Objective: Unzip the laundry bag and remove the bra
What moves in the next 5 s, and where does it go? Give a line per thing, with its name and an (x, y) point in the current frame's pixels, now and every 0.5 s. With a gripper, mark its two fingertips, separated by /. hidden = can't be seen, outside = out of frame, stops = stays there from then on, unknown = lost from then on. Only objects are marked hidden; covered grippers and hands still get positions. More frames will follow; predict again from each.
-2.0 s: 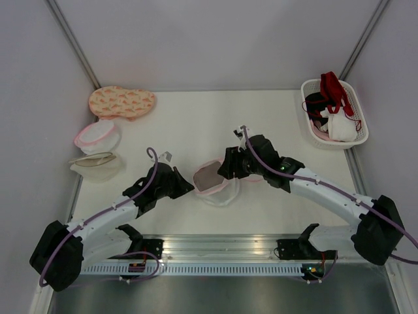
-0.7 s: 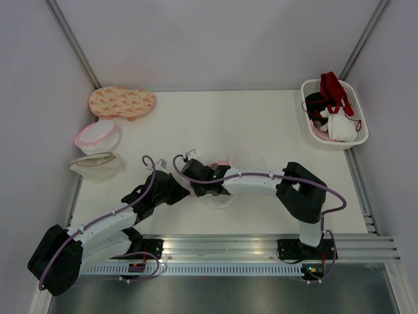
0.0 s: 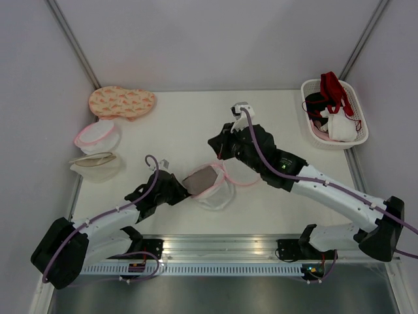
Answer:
taupe bra: (202, 182) (202, 184) (204, 185) (204, 185) (204, 184) (199, 154) (229, 133) (296, 97) (352, 80) (332, 98) (331, 99)
robot's left gripper: (190, 193)/(190, 193) (190, 192)/(190, 192) (188, 192)/(188, 192) (186, 192)/(186, 192) (187, 191)/(187, 191) (187, 192)/(187, 192) (187, 192)/(187, 192) (186, 192)/(186, 192) (185, 193)/(185, 193) (182, 196)/(182, 196) (182, 196)/(182, 196)
robot's right gripper: (208, 142)/(208, 142) (192, 175)/(200, 171) (189, 196)/(198, 191) (191, 191)/(191, 191) (189, 179)/(189, 179) (202, 137)/(202, 137) (229, 100)/(229, 100) (321, 53)/(321, 53) (364, 36)/(364, 36) (332, 78)/(332, 78) (316, 67)/(335, 79)

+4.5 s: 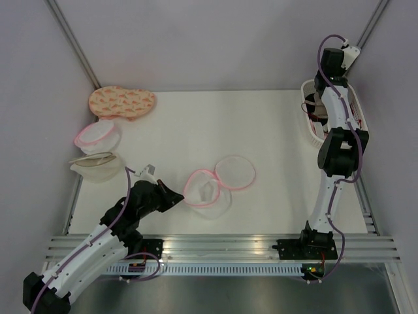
white mesh laundry bag with pink trim: (218, 186) (217, 186) (215, 186) (214, 186) (214, 186) (212, 188) (195, 188) (192, 199) (188, 201) (184, 210) (182, 212)
robot's left gripper: (182, 197)/(182, 197) (182, 196)/(182, 196) (179, 190)/(179, 190) (177, 190)/(177, 190) (177, 190)/(177, 190) (177, 189)/(177, 189) (178, 188)/(178, 188) (177, 185)/(177, 185) (164, 186)/(175, 176) (162, 189)/(173, 178) (162, 195)/(177, 184)
robot's right gripper: (332, 77)/(332, 78) (313, 67)/(333, 78) (241, 157)/(261, 160) (247, 185)/(263, 192) (243, 185)/(251, 191) (242, 185)/(242, 185) (213, 172)/(213, 172) (198, 192)/(198, 192) (201, 192)/(201, 192) (187, 216)/(194, 198) (196, 200)/(211, 180)

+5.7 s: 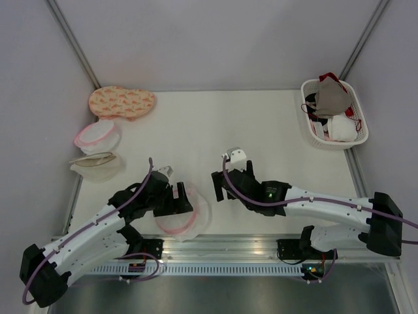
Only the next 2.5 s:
white mesh laundry bag with pink trim: (182, 212) (181, 212) (178, 212) (172, 212) (182, 197) (210, 167)
robot's left gripper: (173, 211)/(191, 208) (168, 201)/(186, 196) (160, 198)/(177, 192) (155, 197)/(170, 190) stops
robot's right gripper: (217, 187)/(238, 179) (203, 212)/(219, 209) (187, 211)/(204, 210) (188, 211)/(194, 211) (202, 200)/(202, 200) (233, 170)/(233, 171)

